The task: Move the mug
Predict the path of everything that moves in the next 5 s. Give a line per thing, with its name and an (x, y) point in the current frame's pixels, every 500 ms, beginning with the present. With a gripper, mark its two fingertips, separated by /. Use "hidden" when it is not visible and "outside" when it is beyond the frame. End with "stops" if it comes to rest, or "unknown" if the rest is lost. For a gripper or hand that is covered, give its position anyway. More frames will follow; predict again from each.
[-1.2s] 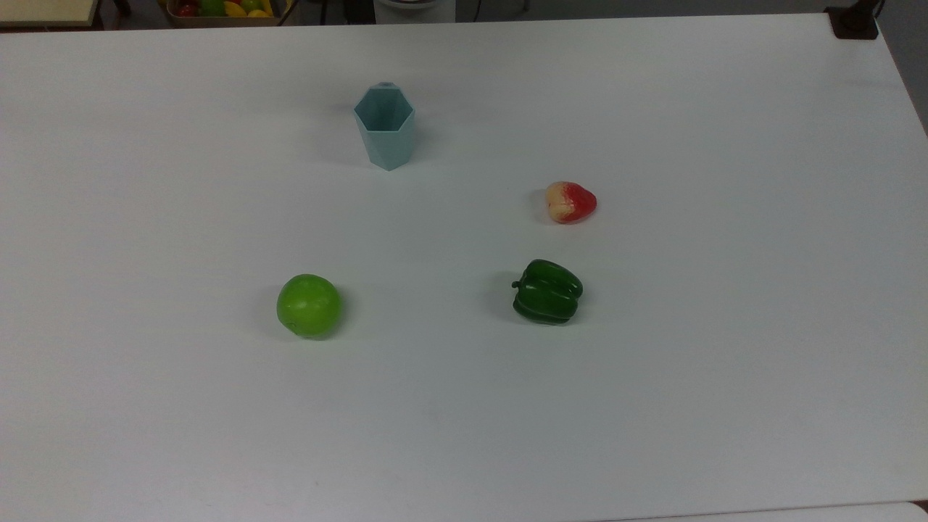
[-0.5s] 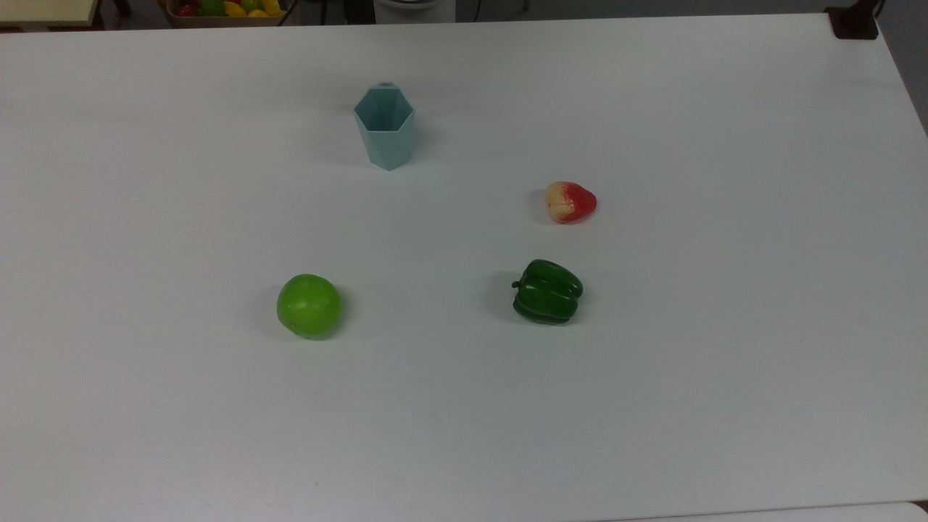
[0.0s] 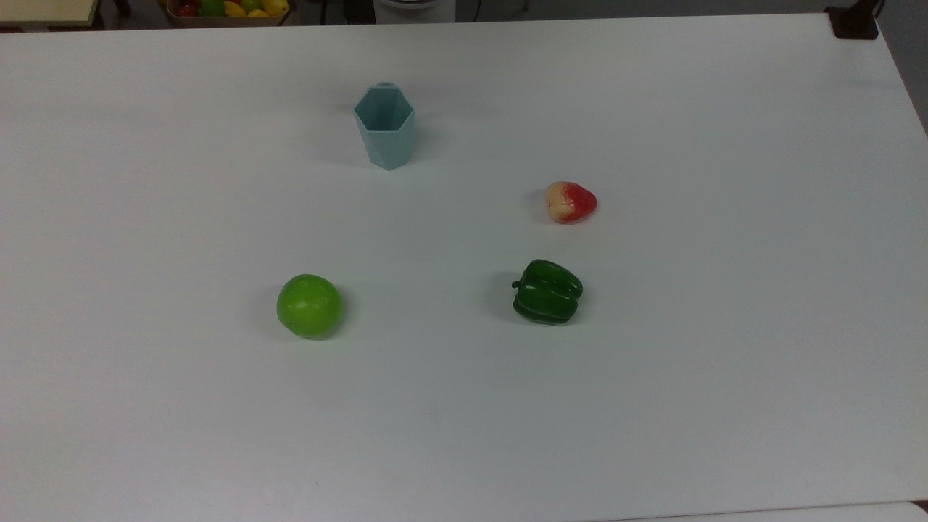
light blue hexagonal mug: (386, 126) (386, 126) (386, 126) (386, 126) (386, 126) (386, 126) (388, 128) (386, 132) (384, 130) (418, 112) (497, 97)
gripper: outside/(296, 10) (245, 6)/(317, 16) (331, 27)/(397, 30) (365, 53)/(423, 56) (374, 87)/(419, 90) (379, 99)/(416, 102) (385, 101)/(415, 103) (393, 103)/(408, 104) (389, 102)/(406, 103) (422, 80)/(439, 80) (486, 66)/(504, 64)

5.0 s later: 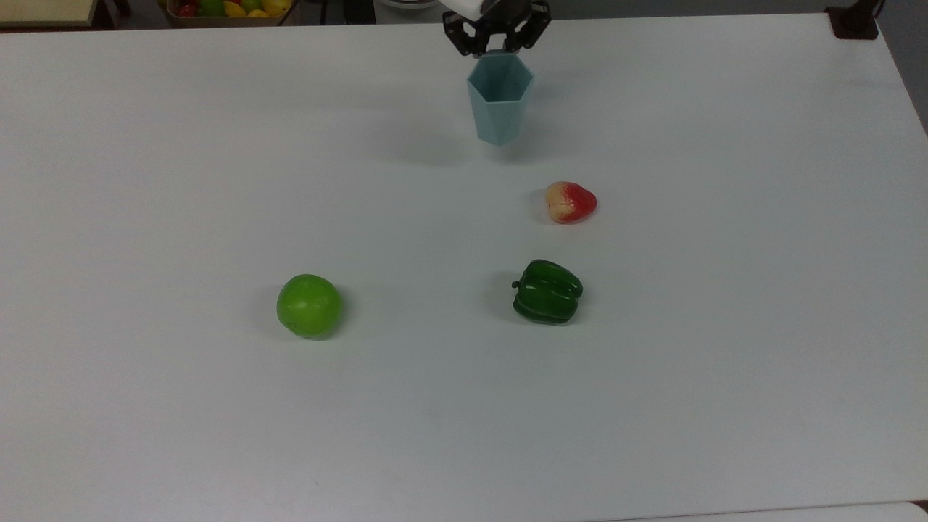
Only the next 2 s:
light blue hexagonal mug: (499, 97) (548, 114) (552, 129) stops
gripper: (488, 66)/(505, 64) (535, 83)/(551, 82) (539, 102)/(554, 100) (527, 102)/(566, 97) (470, 52)/(536, 51)

